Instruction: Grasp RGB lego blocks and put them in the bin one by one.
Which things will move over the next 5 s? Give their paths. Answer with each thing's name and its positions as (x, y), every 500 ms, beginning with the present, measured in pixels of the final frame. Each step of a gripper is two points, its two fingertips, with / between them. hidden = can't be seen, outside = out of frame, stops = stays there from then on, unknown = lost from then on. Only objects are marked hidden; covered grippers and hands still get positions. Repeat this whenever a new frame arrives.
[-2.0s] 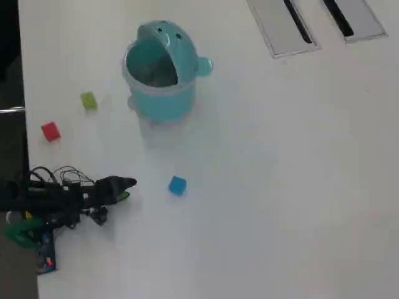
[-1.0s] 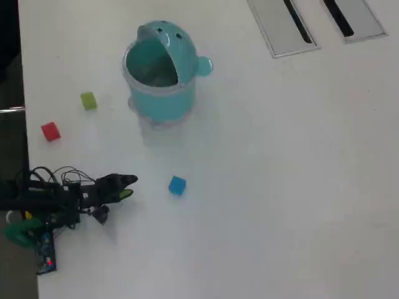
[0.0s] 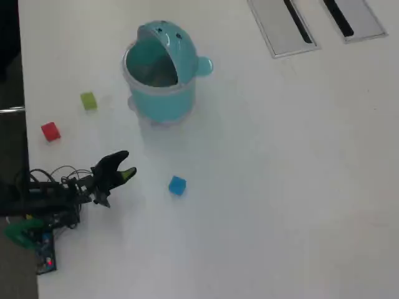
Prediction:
gripper: (131, 154)/(135, 164) (122, 124)/(130, 133) (110, 99)/(119, 108) (74, 91)/(86, 99) (35, 104)/(49, 104) (28, 117)/(40, 113) (35, 127)/(47, 123) (38, 138)/(49, 134) (39, 132)/(50, 127) (43, 132)/(53, 128) (46, 132)/(53, 129)

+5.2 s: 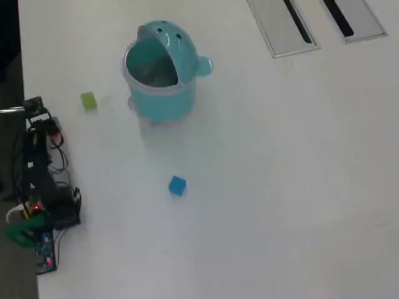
red block: (52, 133) (48, 103) (61, 69) (93, 42) (128, 42) (147, 52) (149, 56) hidden hidden hidden hidden
gripper: (44, 128)/(51, 125) (41, 103)/(49, 102) (53, 56)/(62, 57) (89, 26)/(98, 29) (133, 37)/(140, 41) (145, 44)/(151, 48) (149, 48)/(160, 56) (141, 45)/(153, 53) (119, 59)/(131, 66) (98, 68)/(111, 74) (83, 78)/(97, 82)

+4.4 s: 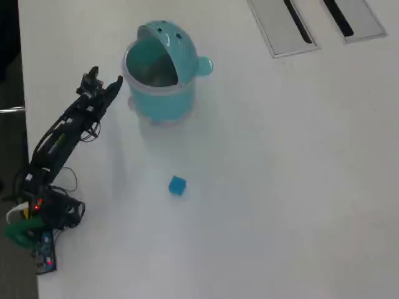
green block: hidden hidden hidden (89, 101) (89, 101) (89, 101) hidden hidden (90, 97) (89, 90) (93, 79)
gripper: (102, 67)/(115, 73) (87, 77)/(101, 82) (67, 90)/(81, 93) (70, 100)/(82, 101) (67, 94)/(78, 92) (74, 97)/(85, 96) (81, 100)/(92, 99) (84, 100)/(94, 98) (87, 98)/(94, 98) (86, 88)/(93, 89) (91, 75)/(99, 77)

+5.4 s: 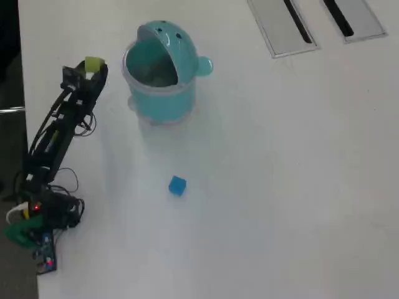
green block: (94, 65) (118, 58) (132, 42) hidden hidden hidden hidden hidden hidden hidden hidden
gripper: (92, 61)/(100, 63) (115, 51)/(123, 54) (137, 38)/(144, 41) (151, 49)/(160, 54) (145, 55)/(156, 62) (134, 62)/(145, 70) (136, 95)/(146, 104) (154, 134)/(160, 146) (154, 154)/(157, 166) (161, 167)/(163, 179) (173, 175)/(174, 186)

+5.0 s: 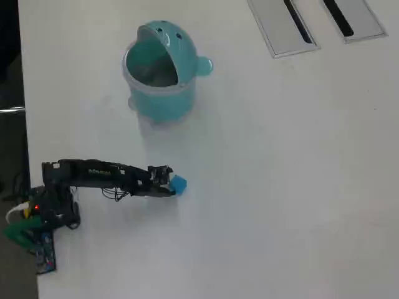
blue block: (178, 185) (181, 184) (183, 181) (178, 159) (155, 121) (130, 97) (128, 73) (143, 60) (147, 59) hidden hidden
gripper: (173, 175)/(174, 186) (179, 178)/(180, 190) (186, 179)/(186, 187) (182, 152)/(184, 159) (154, 111)/(159, 118) (124, 91)/(130, 97) (125, 64)/(132, 69) (143, 53)/(149, 57) (142, 50)/(151, 55) (128, 49)/(140, 57) (119, 75)/(131, 84)

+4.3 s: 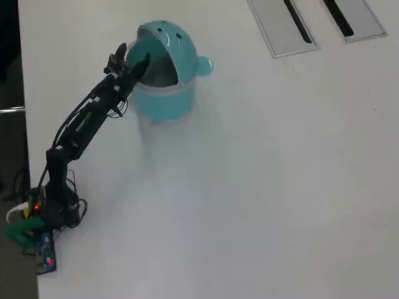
gripper: (131, 44)/(144, 51) (123, 65)/(135, 73) (131, 88)/(141, 99) (131, 98)/(141, 112) (136, 120)/(144, 134) (140, 144)/(147, 156) (137, 156)/(142, 165) (135, 165)/(138, 173) (134, 167)/(136, 174) (137, 172)/(136, 179) (137, 179)/(134, 186)

